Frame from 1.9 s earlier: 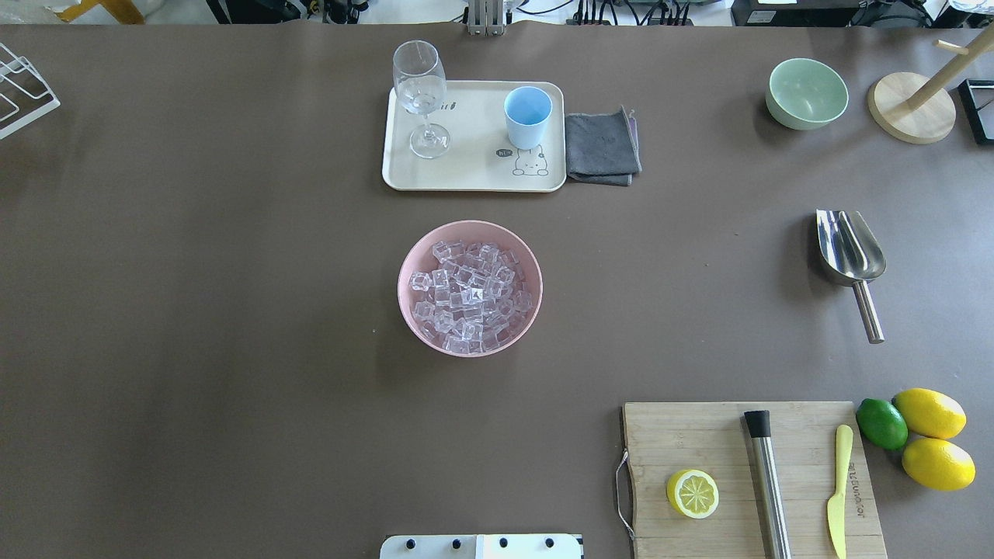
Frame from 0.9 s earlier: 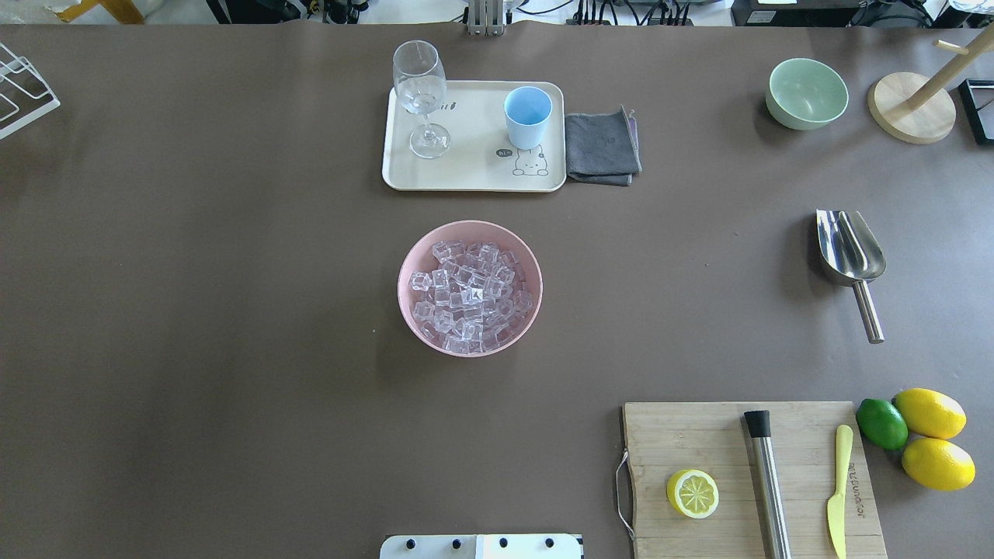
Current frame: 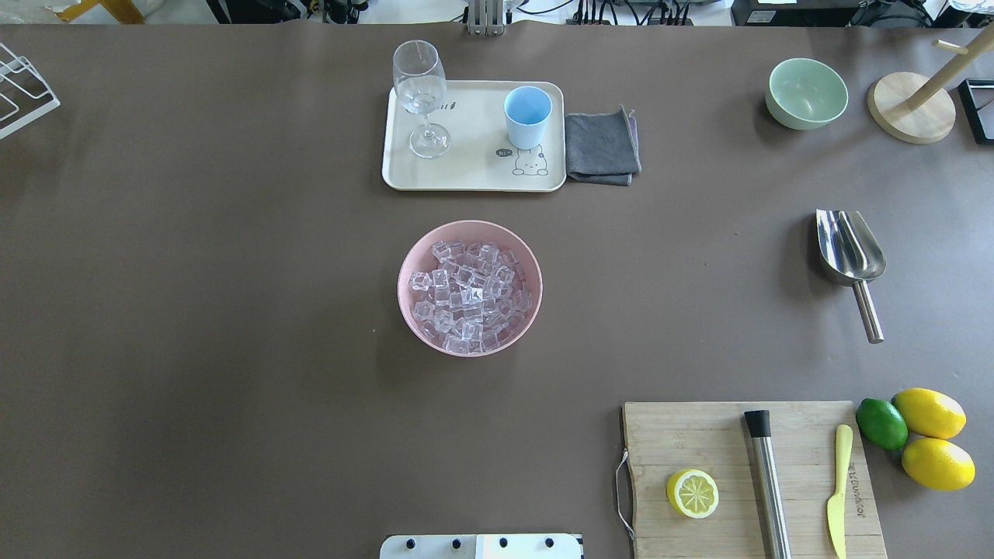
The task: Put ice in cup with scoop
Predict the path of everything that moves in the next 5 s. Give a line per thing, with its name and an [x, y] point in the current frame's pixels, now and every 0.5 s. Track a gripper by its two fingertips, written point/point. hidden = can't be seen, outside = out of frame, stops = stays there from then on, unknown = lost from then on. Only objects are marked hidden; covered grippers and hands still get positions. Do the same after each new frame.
metal scoop: [853, 262] [853, 262] [853, 262] [853, 262] [853, 262] [850, 264] [846, 270] [857, 258] [875, 228] [880, 217] [855, 209]
left gripper: outside outside outside [165, 222]/[158, 282] [293, 248]/[279, 310] [325, 252]/[315, 313] [353, 246]/[347, 306] [379, 248]/[376, 308] [397, 258]/[396, 317] [401, 259]/[400, 318] [404, 262]/[404, 321]
right gripper: outside outside outside [855, 276]/[852, 289] [840, 307]/[842, 316] [852, 312]/[852, 321] [860, 320]/[860, 330] [887, 310]/[889, 321] [924, 281]/[930, 291] [940, 265]/[945, 275] [932, 245]/[931, 257]

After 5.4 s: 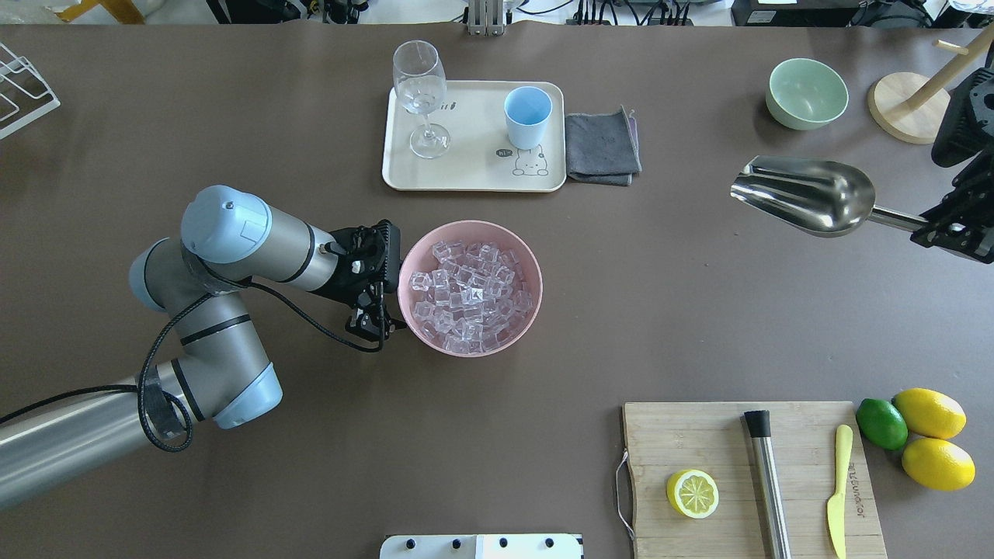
metal scoop: [826, 202] [780, 217] [736, 231] [691, 239] [630, 247] [599, 251] [583, 256] [559, 263] [540, 270] [530, 273] [522, 276]
right gripper: [919, 225]/[913, 238] [871, 233]/[865, 246] [824, 240]/[820, 254] [776, 244]/[772, 257] [699, 244]/[697, 258] [656, 243]/[657, 257] [637, 241]/[638, 257] [609, 247]/[612, 263] [587, 253]/[591, 269] [574, 256]/[579, 271] [564, 258]/[569, 273]

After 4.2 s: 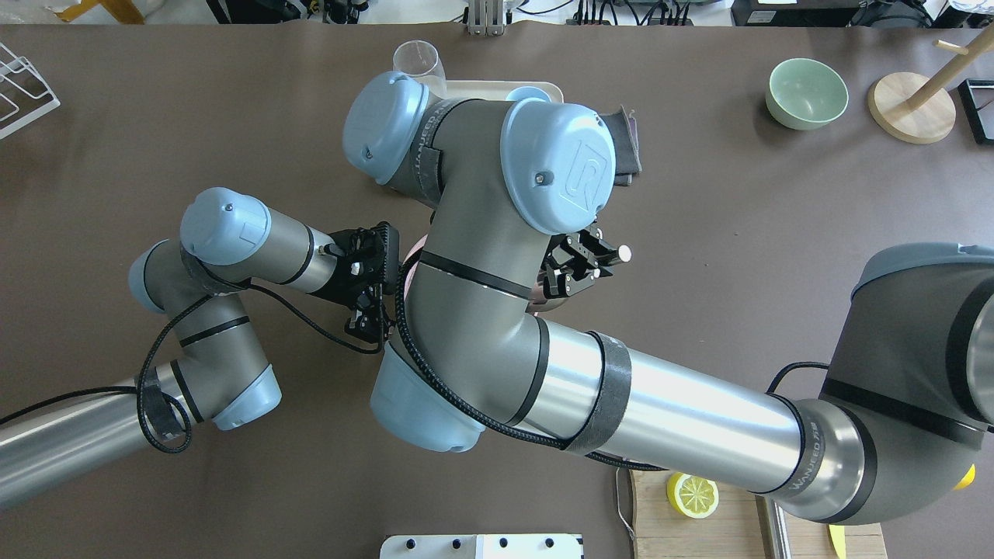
metal scoop: [536, 272] [528, 274] [520, 276] [511, 280] [504, 285] [501, 287] stops
right gripper: [581, 255]/[586, 270] [571, 256]/[576, 272] [561, 258]/[566, 274] [555, 264]/[558, 280] [558, 275]/[559, 290] [560, 278]/[560, 294] stops

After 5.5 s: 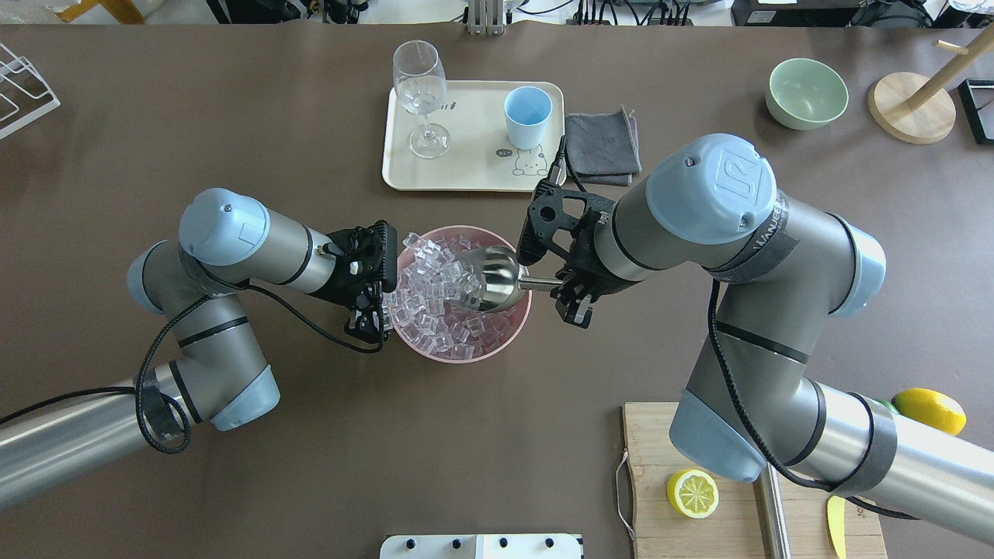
metal scoop: [494, 279] [494, 258] [497, 244] [495, 242] [492, 245] [503, 244] [519, 215] [546, 167] [577, 115] [585, 92] [583, 105]
clump of clear ice cubes: [452, 278] [453, 258] [453, 244] [453, 242] [447, 244] [452, 240] [468, 209] [498, 156] [531, 100] [546, 75] [544, 91]
left gripper: [402, 266]/[401, 326] [402, 266]/[401, 326] [402, 266]/[401, 326] [402, 266]/[401, 326] [402, 266]/[401, 326] [400, 263]/[397, 324] [395, 258]/[392, 318] [374, 248]/[373, 308] [340, 235]/[343, 296] [252, 222]/[260, 278] [187, 222]/[198, 259]
right gripper: [558, 279]/[556, 293] [561, 259]/[558, 273] [563, 248]/[559, 261] [562, 249]/[557, 261] [561, 255]/[556, 267] [569, 258]/[564, 270] [585, 235]/[579, 248] [606, 191]/[600, 203] [628, 142]/[622, 154] [632, 115]/[626, 127] [628, 123]/[623, 135]

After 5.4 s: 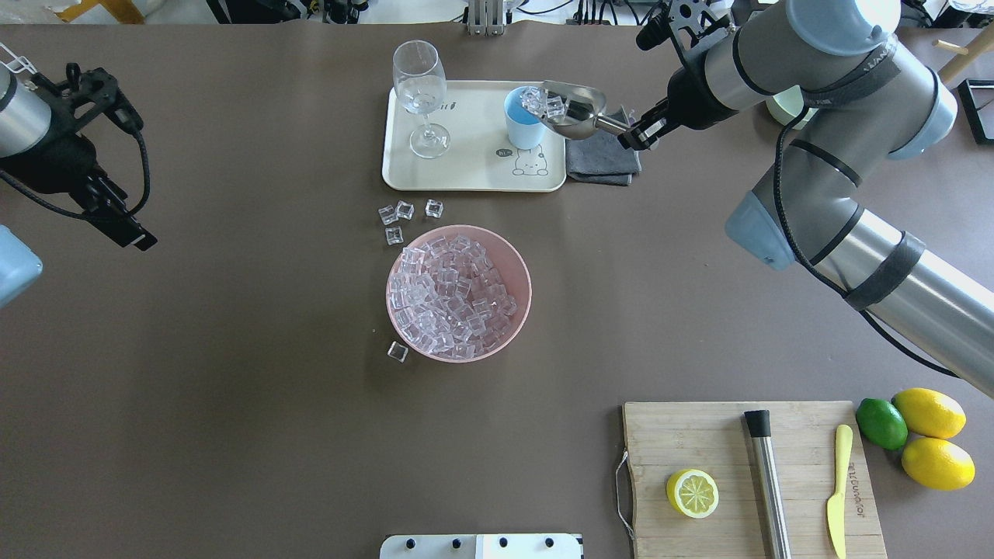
metal scoop: [581, 115] [588, 127] [598, 115] [686, 130] [787, 149] [848, 177] [902, 204] [899, 228] [895, 235] stops
clump of clear ice cubes: [542, 102] [533, 117] stops
right gripper: [626, 129]/[621, 141] [632, 136]/[628, 149] [643, 121]/[641, 134] [727, 144]/[724, 159] [823, 175]/[818, 190] [873, 202]/[869, 218] [917, 229]/[913, 245] [913, 252]/[908, 267] [900, 257]/[897, 269] [891, 263]/[887, 275] [928, 262]/[920, 277]

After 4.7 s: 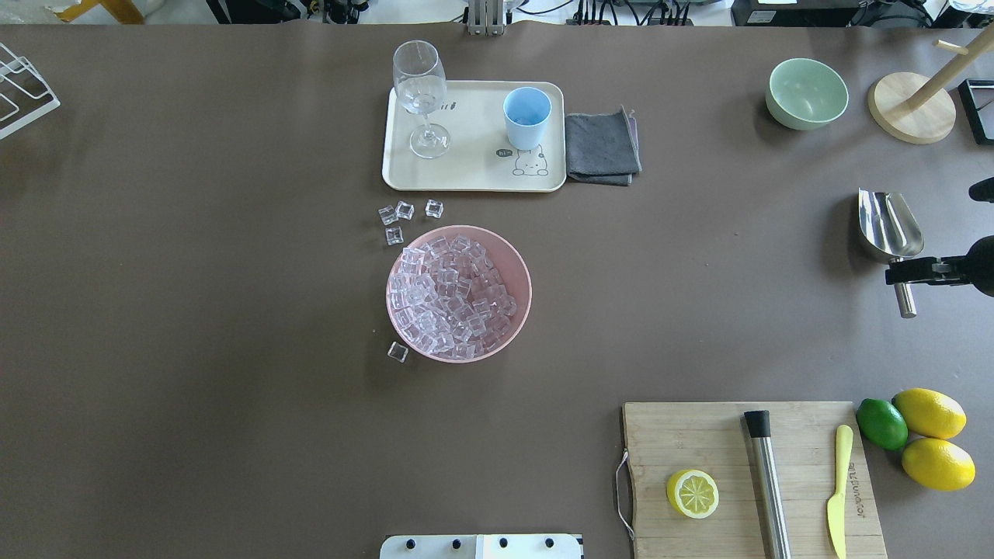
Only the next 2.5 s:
right gripper: [888, 267]/[885, 279] [940, 261]/[930, 276] outside outside outside outside

